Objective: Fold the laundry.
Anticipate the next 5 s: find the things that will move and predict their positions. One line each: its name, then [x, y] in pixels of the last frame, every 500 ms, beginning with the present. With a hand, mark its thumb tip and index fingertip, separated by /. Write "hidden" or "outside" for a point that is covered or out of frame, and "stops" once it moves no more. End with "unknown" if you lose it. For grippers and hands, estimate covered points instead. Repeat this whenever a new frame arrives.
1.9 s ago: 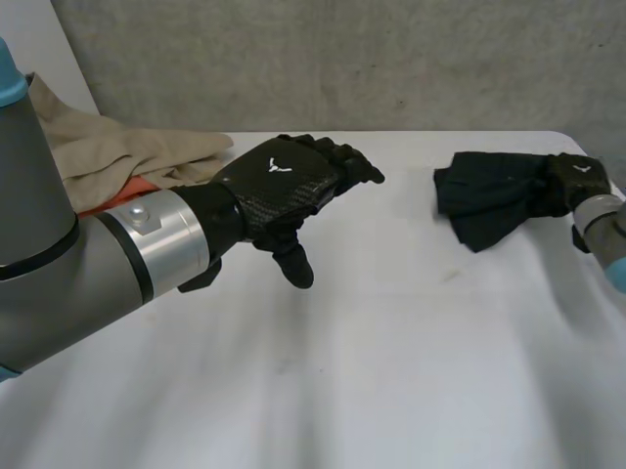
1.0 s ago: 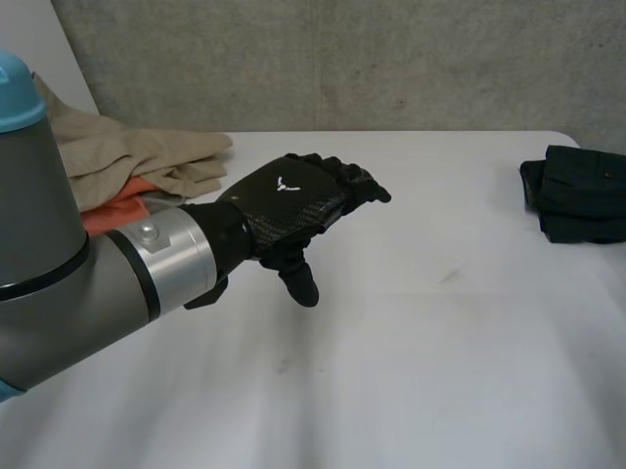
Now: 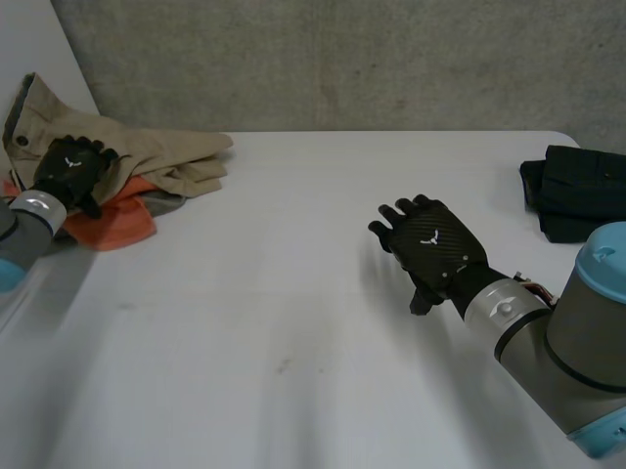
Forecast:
khaki shorts: [104, 152] [103, 146] [250, 245] [309, 284] [324, 272] [338, 269] [340, 269] [363, 249] [425, 253] stops
left robot hand: [96, 214]/[114, 155] [82, 170]/[86, 131] [297, 257]/[331, 164] [283, 265]/[318, 166] [219, 253]/[246, 162] [222, 254]/[250, 165] [226, 259]/[254, 172] [223, 264]/[252, 176] [228, 251]/[254, 170] [259, 254]/[285, 205] [260, 252]/[283, 217]
right robot hand: [418, 310]/[373, 226] [420, 318]/[377, 234] [448, 269]/[417, 183] [447, 339]/[406, 252] [493, 303]/[452, 236] [519, 232]/[492, 163] [487, 287]/[460, 226] [521, 228]/[499, 184] [531, 211]/[507, 133] [455, 369]/[429, 284] [463, 338]/[439, 284]

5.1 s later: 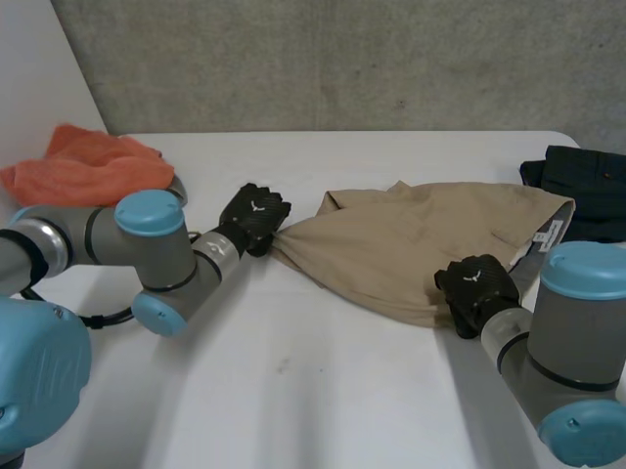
khaki shorts: [428, 249] [395, 264] [366, 210] [337, 77] [333, 243] [336, 288] [335, 268] [336, 262] [370, 270] [403, 284] [367, 293]
left robot hand: [260, 251]/[283, 219] [246, 240]/[267, 202] [227, 150]/[243, 111] [190, 74]/[205, 48] [184, 345]/[225, 287] [207, 320]/[247, 268] [264, 216]/[293, 166] [274, 219]/[305, 145] [265, 250]/[299, 166] [265, 238]/[296, 149] [282, 224]/[306, 130]
right robot hand: [465, 332]/[441, 284] [479, 282]/[453, 239] [499, 164]/[475, 116] [493, 73]/[476, 41] [486, 295]/[444, 247] [495, 319]/[452, 268] [469, 245]/[446, 193] [470, 267]/[452, 209] [506, 298]/[487, 259] [532, 277]/[505, 223] [426, 264]/[403, 182]

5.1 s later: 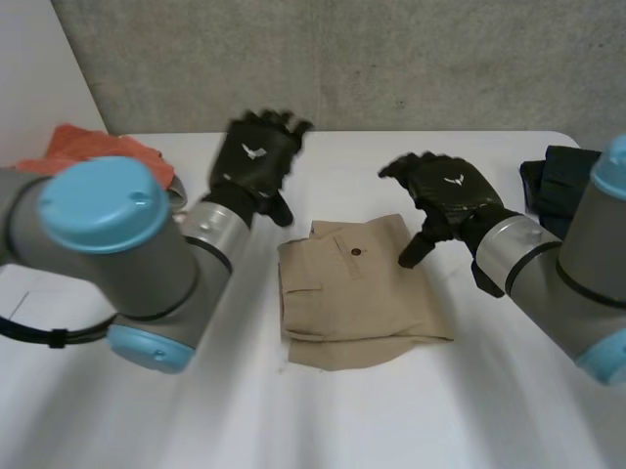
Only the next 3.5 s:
khaki shorts: [360, 295] [360, 296] [358, 296] [349, 283] [401, 229] [499, 154] [575, 154] [598, 186]
left robot hand: [286, 221]/[308, 126] [310, 321]/[328, 243] [310, 197]/[368, 83] [305, 216]/[361, 106] [302, 233]/[358, 127] [299, 246]/[354, 143] [306, 257]/[360, 153] [320, 261]/[375, 153]
right robot hand: [405, 262]/[382, 174] [424, 318]/[396, 248] [405, 359]/[361, 265] [380, 334]/[343, 254] [430, 256]/[396, 189] [522, 168]/[488, 118] [606, 155]/[579, 121] outside

